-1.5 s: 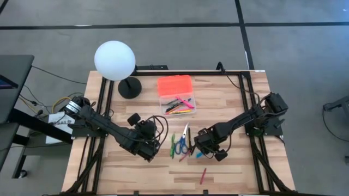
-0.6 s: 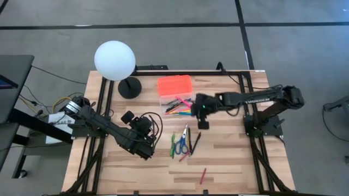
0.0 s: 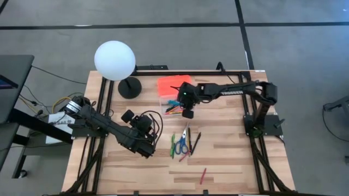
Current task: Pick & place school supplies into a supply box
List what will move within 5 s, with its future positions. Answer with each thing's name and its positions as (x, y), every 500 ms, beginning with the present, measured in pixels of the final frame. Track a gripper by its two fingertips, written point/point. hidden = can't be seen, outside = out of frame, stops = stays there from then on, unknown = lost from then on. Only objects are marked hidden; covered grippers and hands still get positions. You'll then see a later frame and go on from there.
green pen: (172, 145) (172, 145) (172, 145) (172, 145) (172, 145) (172, 145) (172, 145) (172, 145) (168, 147) (165, 146) (161, 145)
robot's left gripper: (144, 117)/(148, 120) (144, 116)/(147, 119) (150, 122)/(153, 125) (163, 134)/(166, 137) (167, 138)/(171, 140) (172, 136)/(178, 139) (170, 137)/(176, 140) (165, 138)/(171, 140) (163, 145)/(168, 146) (161, 147)/(162, 147) (157, 140)/(158, 142)
robot's right gripper: (181, 106)/(181, 105) (182, 105)/(183, 102) (187, 110)/(188, 105) (205, 116)/(204, 112) (217, 119)/(216, 114) (220, 121)/(219, 116) stops

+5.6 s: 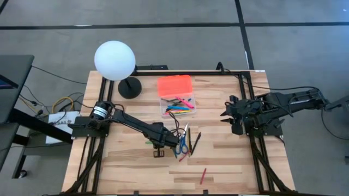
green pen: (157, 143) (159, 140) (163, 137) hidden (174, 104) stops
robot's left gripper: (160, 140)/(161, 143) (160, 140)/(160, 142) (165, 135)/(166, 136) (176, 117)/(176, 118) (175, 100)/(175, 100) (174, 98)/(175, 103) (170, 107)/(171, 112) (163, 116)/(166, 122) (153, 122)/(157, 127) (150, 124)/(154, 129) (151, 124)/(155, 129)
robot's right gripper: (221, 121)/(221, 116) (221, 120)/(220, 116) (221, 120)/(220, 115) (220, 119)/(220, 115) (217, 117)/(217, 113) (212, 117)/(213, 113) (202, 134)/(200, 130) (200, 142)/(198, 138) (198, 146)/(195, 142) (198, 144)/(196, 141) (202, 142)/(201, 141)

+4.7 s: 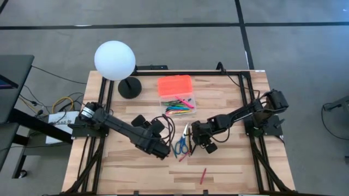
black pen: (196, 143) (202, 142) (203, 129) (202, 113) (185, 103) (179, 103) stops
dark teal crayon: (174, 151) (169, 153) (165, 154) (162, 155) (163, 155) (163, 155) (163, 155) (163, 155) (163, 155) (163, 155) hidden
robot's left gripper: (150, 125)/(154, 130) (151, 123)/(156, 128) (153, 119)/(158, 124) (143, 124)/(147, 128) (139, 131)/(145, 134) (138, 134)/(143, 137) (138, 134)/(143, 138) (140, 137)/(145, 140) (147, 150)/(153, 151) (153, 147)/(159, 147) (159, 150)/(164, 150)
robot's right gripper: (199, 144)/(197, 141) (205, 141)/(205, 141) (210, 138)/(210, 137) (205, 127)/(205, 126) (187, 105)/(187, 105) (182, 105)/(182, 104) (182, 103)/(182, 101) (183, 104)/(183, 101) (188, 101)/(188, 97) (205, 104)/(205, 99) (223, 108)/(223, 103)

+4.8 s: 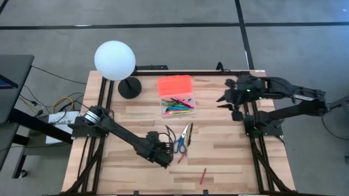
robot's left gripper: (155, 147)/(161, 146) (160, 153)/(166, 153) (159, 157)/(163, 157) (159, 156)/(160, 156) (160, 151)/(160, 153) (162, 150)/(162, 151) (163, 151)/(163, 152) (162, 150)/(163, 151) (162, 150)/(162, 151) (162, 151)/(162, 151) (160, 147)/(160, 148)
robot's right gripper: (217, 107)/(217, 102) (228, 107)/(227, 102) (230, 106)/(229, 101) (230, 106)/(229, 102) (230, 106)/(229, 102) (230, 105)/(229, 100) (230, 104)/(229, 100) (226, 108)/(226, 104) (226, 109)/(226, 105) (226, 108)/(226, 104) (223, 107)/(223, 103)

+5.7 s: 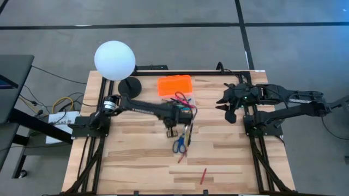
robot's left gripper: (170, 121)/(170, 122) (173, 101)/(173, 101) (172, 97)/(172, 100) (169, 101)/(170, 105) (164, 105)/(165, 109) (155, 114)/(158, 119) (155, 121)/(157, 125) stops
robot's right gripper: (216, 107)/(216, 103) (214, 106)/(215, 103) (211, 110)/(212, 107) (199, 120)/(199, 117) (196, 133)/(194, 129) (193, 137)/(191, 134) stops

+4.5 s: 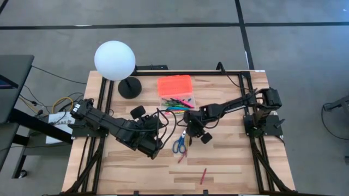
dark gray pen: (191, 134) (191, 134) (191, 134) (191, 134) (191, 134) (192, 135) (195, 135) (199, 136) (200, 136) (196, 132) (186, 117)
robot's left gripper: (155, 120)/(157, 124) (155, 119)/(158, 123) (155, 119)/(158, 123) (156, 118)/(158, 122) (156, 118)/(158, 122) (156, 118)/(158, 122) (156, 116)/(158, 120) (152, 117)/(154, 121) (146, 117)/(149, 121) (143, 113)/(146, 116) (133, 113)/(137, 115)
robot's right gripper: (192, 137)/(189, 134) (191, 136)/(189, 133) (191, 134)/(189, 131) (191, 135)/(189, 132) (192, 135)/(189, 132) (194, 136)/(191, 134) (198, 137)/(198, 137) (202, 138)/(202, 138) (202, 140)/(202, 140) (197, 133)/(197, 133) (181, 106)/(181, 105)

